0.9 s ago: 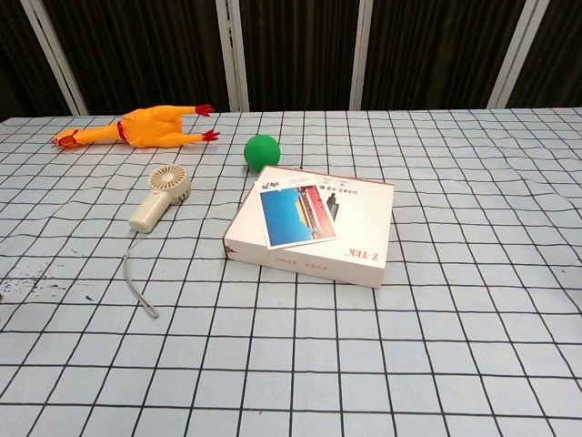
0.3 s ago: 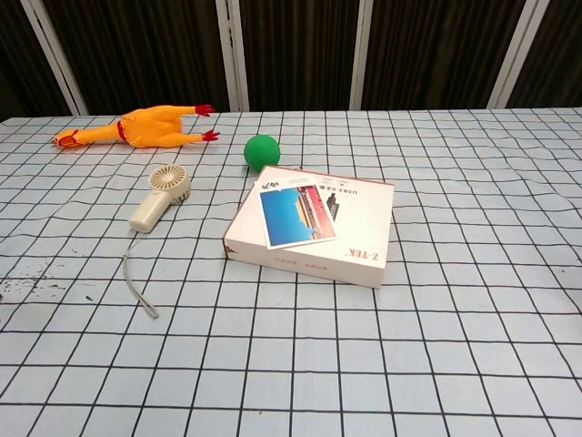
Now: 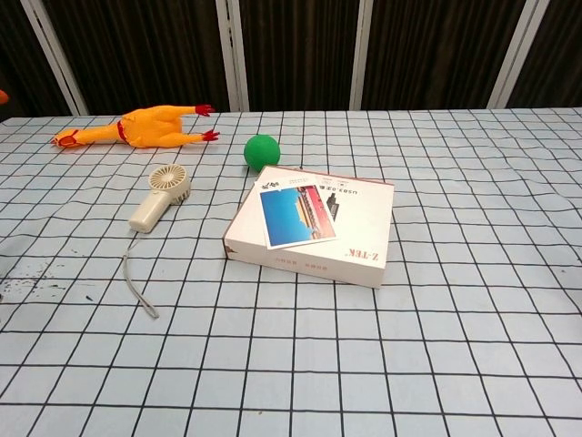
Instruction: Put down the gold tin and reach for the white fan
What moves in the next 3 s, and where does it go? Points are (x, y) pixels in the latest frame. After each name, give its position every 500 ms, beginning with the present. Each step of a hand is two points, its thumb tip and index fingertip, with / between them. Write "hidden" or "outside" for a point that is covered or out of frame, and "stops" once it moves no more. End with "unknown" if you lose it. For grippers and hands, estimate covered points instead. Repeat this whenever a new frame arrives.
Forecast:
five-fingered robot hand: (0, 150)/(8, 97) (80, 187)/(115, 144) (121, 211)/(151, 173) (124, 220)/(154, 183) (125, 227)/(155, 190) (128, 231)/(158, 191) (121, 213)/(151, 164)

